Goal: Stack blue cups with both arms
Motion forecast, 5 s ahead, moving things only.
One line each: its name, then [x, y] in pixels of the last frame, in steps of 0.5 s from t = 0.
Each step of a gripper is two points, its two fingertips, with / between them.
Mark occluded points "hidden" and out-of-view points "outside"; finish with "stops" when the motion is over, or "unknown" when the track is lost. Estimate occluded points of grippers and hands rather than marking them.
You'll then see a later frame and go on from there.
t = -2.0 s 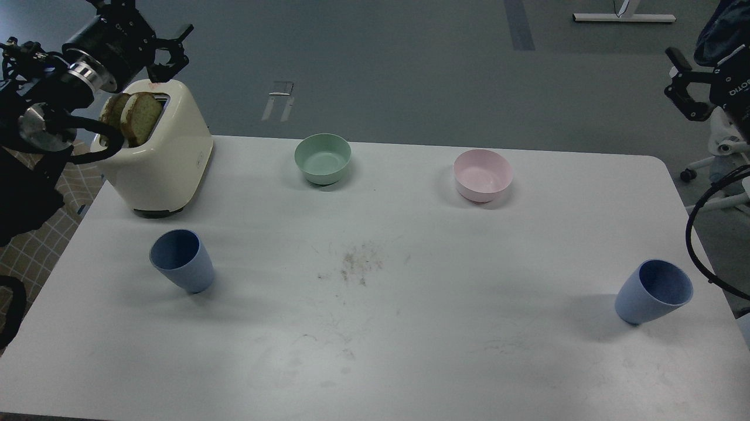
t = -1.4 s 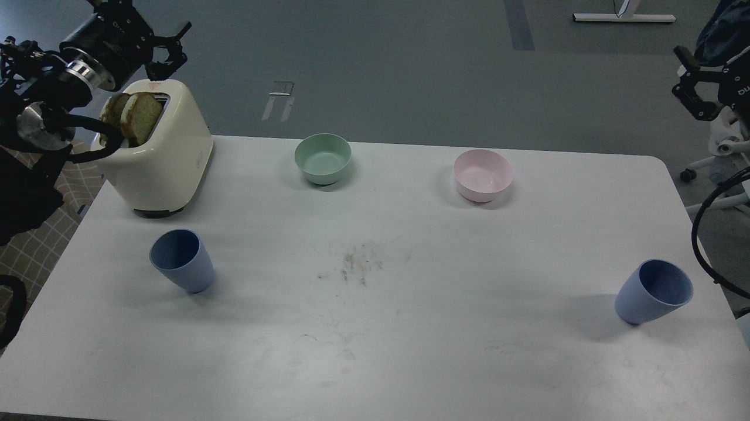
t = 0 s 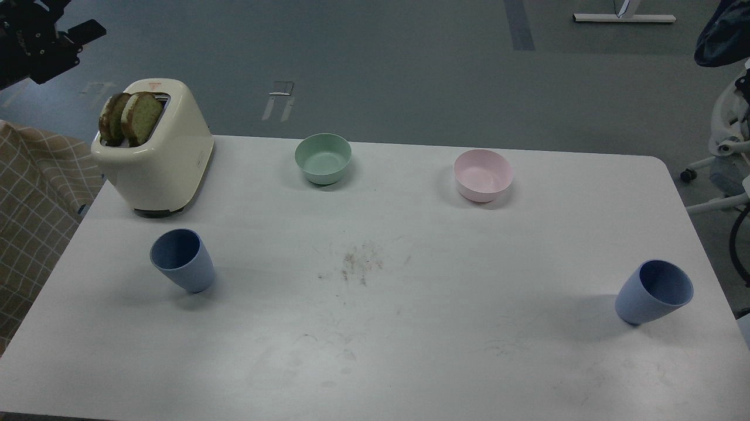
blue cup: [183, 261] [183, 261] [183, 261] [183, 261] [185, 261] [201, 258] [334, 171] [376, 226] [373, 230] [368, 238] [378, 239]
robot's left gripper: outside/[99, 24] [150, 72]/[125, 82] [157, 224]/[129, 213] [172, 239]/[147, 229] [174, 248]/[170, 247] [182, 246]/[182, 246] [325, 152]/[325, 152] [370, 205]/[370, 205] [364, 212]/[364, 212] [360, 220]/[360, 220] [375, 231]/[358, 209]

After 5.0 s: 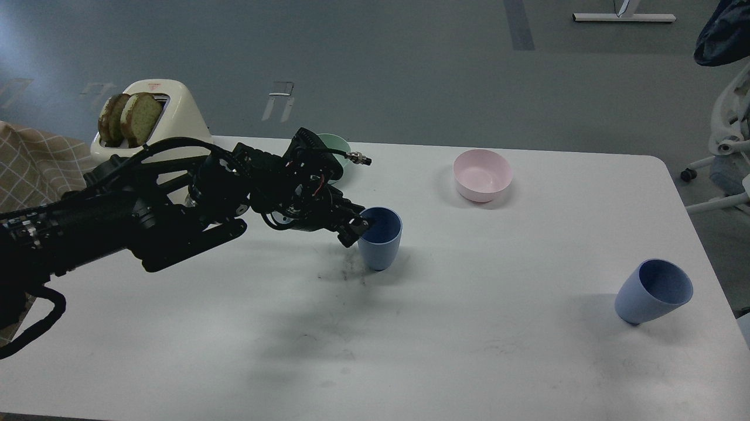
robot's left gripper: [375, 231]/[358, 209] [394, 164]/[361, 145] outside outside outside outside outside outside outside outside outside
robot's right gripper: outside outside outside outside outside outside outside [651, 172]/[694, 182] [639, 237]/[683, 245] [675, 247]/[727, 252] [685, 272]/[727, 277]

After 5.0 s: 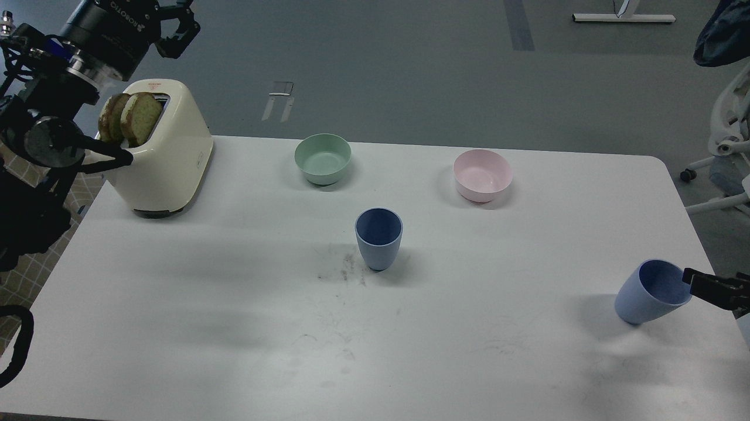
blue cup: [653, 291] [652, 291] [652, 291] [652, 291] [649, 288] [663, 154] [525, 127] [451, 156] [391, 183] [394, 197] [387, 204]
robot's right gripper: [686, 272]/[728, 277] [670, 277]/[700, 281] [668, 279]/[686, 282] [671, 281]/[677, 282] [677, 279]/[677, 279] [692, 133]/[692, 133] [470, 105]/[470, 105] [403, 132]/[403, 132] [402, 161]/[402, 161] [404, 177]/[404, 177] [397, 183]/[397, 183]

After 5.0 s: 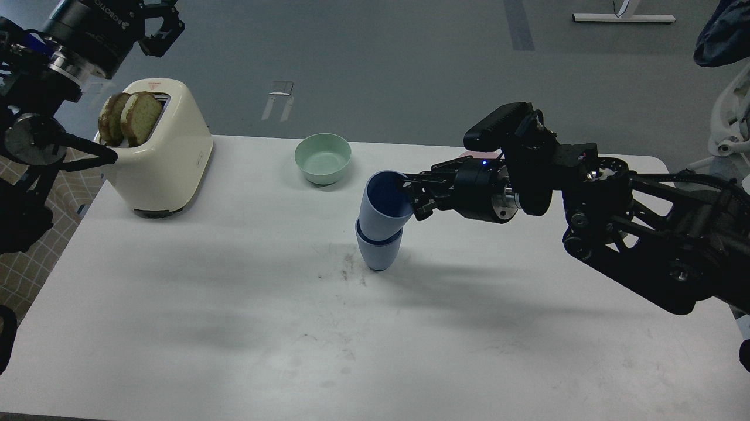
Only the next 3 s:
blue cup: [387, 205] [389, 210] [386, 213] [384, 214] [380, 223] stops
robot's left gripper: outside outside outside outside outside outside outside/[176, 4]
robot's right gripper: [397, 184]/[397, 184] [400, 188]/[400, 188] [396, 192]/[396, 192] [391, 195]/[400, 188] [382, 204]/[415, 182] outside outside

